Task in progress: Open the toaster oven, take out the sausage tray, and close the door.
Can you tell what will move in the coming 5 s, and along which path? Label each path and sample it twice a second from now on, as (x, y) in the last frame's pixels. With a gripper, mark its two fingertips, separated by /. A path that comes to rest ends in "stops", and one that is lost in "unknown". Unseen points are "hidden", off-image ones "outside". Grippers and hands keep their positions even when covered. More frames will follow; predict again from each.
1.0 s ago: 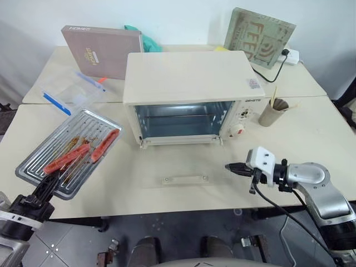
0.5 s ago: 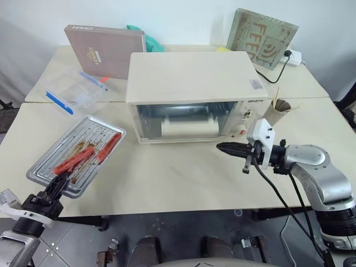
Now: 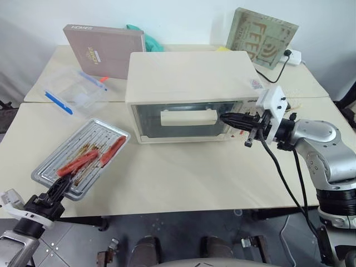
glass oven door with cream handle: (185, 121) (186, 121) (189, 119) (187, 118) (188, 118) (191, 118) (197, 118) (205, 117) (208, 119) (198, 118) (187, 117)
ridged metal baking tray: (81, 159) (98, 174) (120, 180) (132, 181) (144, 181) (164, 180) (178, 176) (188, 170) (196, 170) (192, 169) (185, 168)
red sausage: (77, 162) (100, 168) (135, 160) (158, 154) (175, 157) (195, 162) (210, 165) (221, 167) (228, 170) (224, 169) (217, 167)
red sausage: (113, 150) (133, 169) (155, 174) (166, 174) (176, 178) (193, 184) (204, 186) (211, 187) (217, 187) (212, 184) (205, 182)
left gripper: (71, 174)/(72, 178) (83, 186)/(82, 191) (107, 196)/(104, 200) (120, 199)/(116, 203) (130, 197)/(127, 201) (146, 193)/(143, 196) (157, 186)/(154, 189) (164, 177)/(161, 180) (175, 175)/(172, 177) (170, 169)/(167, 171) (145, 167)/(141, 168)
right gripper: (220, 116)/(220, 118) (221, 143)/(222, 145) (224, 155)/(224, 157) (227, 155)/(227, 157) (231, 156)/(232, 158) (237, 160)/(237, 161) (240, 162)/(241, 164) (242, 164)/(243, 166) (242, 166)/(243, 168) (244, 167)/(244, 169) (249, 170)/(249, 172)

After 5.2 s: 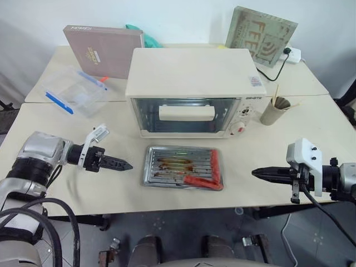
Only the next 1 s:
left gripper: (133, 167)/(128, 168) (104, 135)/(112, 152) (102, 150)/(111, 172)
right gripper: (251, 172)/(252, 174) (254, 170)/(254, 172) (259, 154)/(255, 184)

